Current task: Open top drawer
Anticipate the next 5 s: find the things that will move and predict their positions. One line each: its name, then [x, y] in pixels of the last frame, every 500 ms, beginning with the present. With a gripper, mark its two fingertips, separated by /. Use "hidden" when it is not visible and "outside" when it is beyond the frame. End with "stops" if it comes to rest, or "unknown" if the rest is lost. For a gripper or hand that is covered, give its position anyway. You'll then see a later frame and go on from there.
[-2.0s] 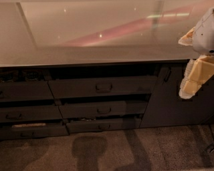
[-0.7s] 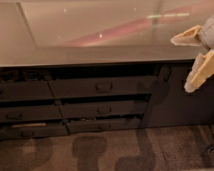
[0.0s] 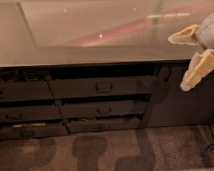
robot gripper: [169, 39]/[184, 89] [166, 52]/[183, 103] [165, 60]/[183, 112] [159, 63]/[176, 108] [156, 67]/[172, 105] [156, 67]/[169, 106] [155, 67]/[166, 108] [142, 64]/[152, 104] [126, 62]/[137, 100] [124, 63]/[136, 101] [121, 64]/[135, 102]

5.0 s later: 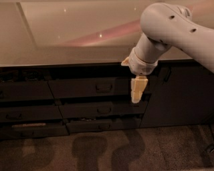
robot gripper: [121, 64]/[135, 102] [122, 68]/[136, 107] [122, 73]/[137, 111] [122, 72]/[137, 112] [122, 71]/[136, 111] [123, 72]/[137, 110] [125, 71]/[137, 107] [125, 72]/[137, 107] [126, 74]/[138, 106] [128, 75]/[139, 105] [130, 75]/[140, 105]

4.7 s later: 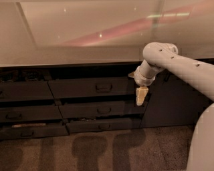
dark grey drawer: [103, 83] [103, 83] [103, 83] [103, 84] [103, 84] [103, 85] [103, 86] [103, 88] [103, 90] stops
robot gripper: [128, 75]/[139, 105] [130, 75]/[140, 105] [131, 75]/[138, 101] [131, 75]/[135, 95] [131, 76]/[134, 91] [131, 76]/[134, 89] [131, 79]/[134, 87] [132, 81]/[134, 88] [134, 83]/[136, 88] [135, 84]/[137, 88] [135, 84]/[137, 89]

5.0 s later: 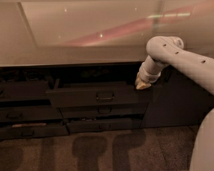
dark grey drawer: [104, 91] [104, 96] [105, 102] [105, 107] [106, 110] [106, 111] [106, 112] [106, 112] [106, 114] [106, 114] [106, 117]
green chip bag: [94, 71] [93, 78] [93, 84] [93, 90] [93, 94] [93, 95] [93, 95] [93, 96] [93, 97] [93, 98] [93, 102]
robot gripper: [135, 84]/[137, 89] [136, 91]/[138, 95] [137, 98]/[139, 102] [138, 103]/[140, 106] [137, 103]/[139, 106] [137, 103]/[139, 106] [136, 96]/[144, 113] [130, 90]/[144, 122] [117, 93]/[133, 124] [117, 97]/[134, 127] [119, 104]/[137, 134]

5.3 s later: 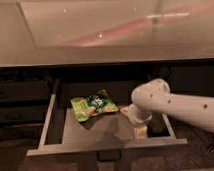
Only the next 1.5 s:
dark grey drawer: [107, 121] [108, 134] stops
green chip bag: [93, 106] [93, 129] stops
robot gripper: [121, 110]/[140, 140] [126, 119]/[147, 156] [126, 114]/[147, 151] [128, 104]/[149, 145]

